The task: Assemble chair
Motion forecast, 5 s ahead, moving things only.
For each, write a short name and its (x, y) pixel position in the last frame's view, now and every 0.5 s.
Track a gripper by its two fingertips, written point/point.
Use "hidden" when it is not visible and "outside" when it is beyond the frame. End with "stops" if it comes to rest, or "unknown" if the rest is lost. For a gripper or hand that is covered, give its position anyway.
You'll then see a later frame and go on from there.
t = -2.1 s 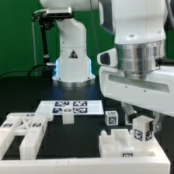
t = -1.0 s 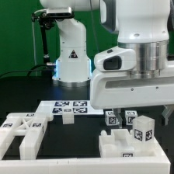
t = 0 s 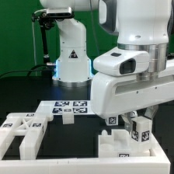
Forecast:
white chair seat: (124, 148) (123, 147) (120, 147) (111, 145) (112, 147) stops
white chair leg: (141, 135) (139, 135) (135, 135) (124, 135) (126, 136) stops
gripper: (133, 129)/(144, 126) (133, 128)/(147, 126) (128, 126)/(143, 128) (120, 125)/(133, 129) (110, 106)/(141, 111) (91, 97)/(121, 101) (70, 105)/(100, 106) (58, 112)/(86, 114) (57, 113)/(83, 115) (58, 113)/(84, 114) (54, 114)/(78, 114)

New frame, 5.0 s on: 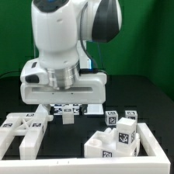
white chair leg: (68, 115) (68, 115) (68, 115) hidden hidden hidden hidden (66, 100) (71, 105) (75, 109) (80, 112)
gripper: (54, 114)/(78, 114) (56, 112)/(81, 112) (56, 113)/(80, 112) (56, 118)/(80, 117) (63, 116)/(78, 116) (65, 116)/(76, 115) (66, 99)/(78, 98) (60, 100)/(72, 100) (66, 103)/(79, 102) (71, 100)/(84, 100) (73, 103)/(86, 103)

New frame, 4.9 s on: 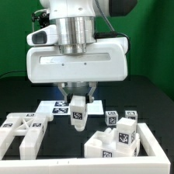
white chair leg: (79, 113) (85, 112) (93, 115) (97, 119) (96, 120) (94, 124) (96, 126) stops
gripper: (72, 102)/(86, 102) (79, 101)/(93, 101) (86, 102)/(100, 102) (91, 106)/(105, 106) (90, 108)/(104, 108) (88, 111)/(102, 111) (91, 114)/(105, 114) (82, 114)/(113, 114) (76, 106)/(109, 105) (76, 109)/(108, 108) (75, 114)/(106, 114)

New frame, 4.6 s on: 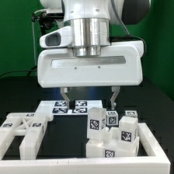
white chair seat: (113, 146) (113, 146) (113, 146) (113, 146) (115, 146) (118, 147) stops
white chair leg: (128, 135) (128, 135) (128, 134) (129, 134) (131, 134) (135, 134) stops
white chair leg: (97, 125) (97, 125) (96, 125) (96, 125) (98, 126) (101, 127) stops
gripper: (74, 109)/(107, 109) (76, 114)/(107, 114) (85, 115)/(103, 115) (87, 114)/(101, 115) (89, 115)/(99, 117) (94, 115)/(99, 119) (94, 114)/(108, 122) (87, 116)/(113, 120) (86, 117)/(117, 118) (90, 118)/(110, 117) (93, 118)/(107, 117)

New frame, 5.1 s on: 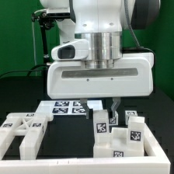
white chair seat: (119, 147) (121, 147) (124, 147) stops
white chair leg: (136, 134) (139, 133) (142, 133) stops
white chair leg: (102, 128) (105, 129) (108, 129) (110, 130) (110, 130) (110, 130) (110, 130) (108, 131) (107, 131) (108, 130) (109, 130)
gripper: (93, 118)/(107, 118) (96, 118)/(109, 119) (102, 117)/(109, 121) (101, 116)/(117, 124) (96, 117)/(121, 123) (92, 120)/(124, 121) (95, 122)/(118, 121) (99, 122)/(113, 121) (102, 121)/(116, 122) (106, 120)/(116, 123) (110, 120)/(116, 125)

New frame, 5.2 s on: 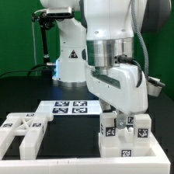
gripper: (110, 120)/(116, 125) (102, 120)/(122, 129) (97, 122)/(127, 126) (93, 124)/(125, 124) (91, 125)/(122, 123) (100, 125)/(114, 124) (100, 125)/(114, 125) (103, 124)/(113, 127) (101, 122)/(116, 129) (99, 122)/(124, 128) (95, 125)/(126, 127)

